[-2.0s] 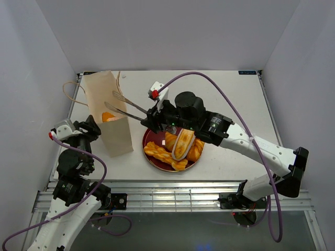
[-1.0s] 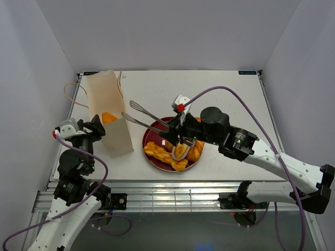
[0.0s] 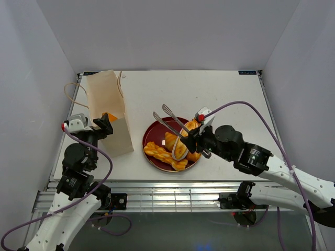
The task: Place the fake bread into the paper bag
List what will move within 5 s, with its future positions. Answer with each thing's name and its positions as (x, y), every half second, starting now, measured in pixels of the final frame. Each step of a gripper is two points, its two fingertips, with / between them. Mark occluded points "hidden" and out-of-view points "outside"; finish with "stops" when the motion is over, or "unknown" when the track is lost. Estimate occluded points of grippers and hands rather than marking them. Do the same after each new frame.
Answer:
metal tongs: (182, 132) (201, 142) (209, 144) (215, 146) (212, 154) (211, 152) (212, 140) (214, 133) (204, 118) (168, 96) (140, 81)
large braided bread: (196, 140) (196, 140) (196, 140) (196, 140) (196, 140) (196, 139) (194, 125) (195, 117) (180, 101) (134, 84) (104, 68)
oval white-sided bread: (185, 141) (185, 141) (185, 141) (185, 141) (185, 141) (184, 141) (175, 136) (185, 134) (188, 136) stops
right gripper: (181, 140)/(189, 132) (199, 147)/(207, 137) (204, 149)/(213, 137) (210, 149)/(219, 136) (206, 156)/(216, 142) (207, 155)/(216, 141) (208, 143)/(219, 131) (211, 137)/(222, 127) (202, 125)/(214, 118) (171, 106)/(181, 98) (143, 91)/(153, 83)

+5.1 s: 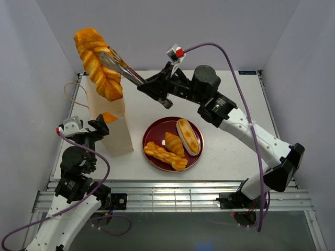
metal tongs: (134, 77) (128, 85) (129, 85) (128, 85) (135, 86) (147, 91) (174, 117) (201, 143) (203, 151) (203, 154) (201, 155)
large braided bread: (98, 64) (98, 75) (104, 87) (115, 107) (118, 104) stops
right gripper: (137, 88)/(147, 80) (129, 94)/(138, 87) (129, 94)/(139, 86) (129, 93)/(139, 85) (136, 96)/(147, 87) (149, 102)/(160, 93) (173, 126)/(183, 115) (198, 149)/(206, 138) (199, 155)/(203, 141) (199, 158)/(202, 144) (198, 159)/(200, 144)

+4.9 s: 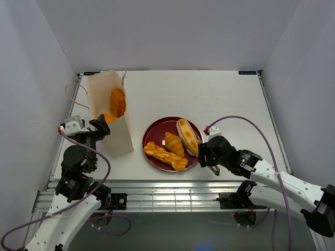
metal tongs: (202, 155) (201, 155) (202, 146) (194, 129) (163, 101) (133, 103) (132, 105) (131, 102) (131, 102) (130, 103) (141, 102)
oval white-sided bread: (188, 138) (188, 138) (189, 128) (175, 104) (132, 71) (95, 78) (97, 80) (101, 81) (109, 103) (110, 110) (105, 108)
right gripper: (198, 159)/(200, 144) (198, 158)/(200, 144) (199, 151)/(202, 137) (192, 135)/(202, 125) (163, 108)/(175, 99) (135, 112)/(145, 102) (130, 112)/(140, 101) (130, 111)/(138, 100) (130, 110)/(138, 99) (129, 112)/(138, 100) (142, 113)/(154, 101)

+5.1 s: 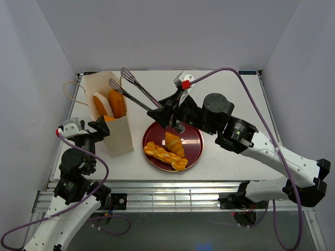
metal tongs: (146, 101) (174, 117) (202, 133) (216, 142) (215, 143) (215, 143) (214, 144) stops
right gripper: (147, 113)/(160, 102) (173, 125)/(184, 116) (199, 137)/(208, 130) (210, 144)/(219, 135) (209, 146)/(219, 136) (208, 146)/(220, 136) (207, 150)/(218, 145) (206, 150)/(215, 152) (206, 138)/(216, 140) (206, 131)/(217, 132) (208, 131)/(218, 132)

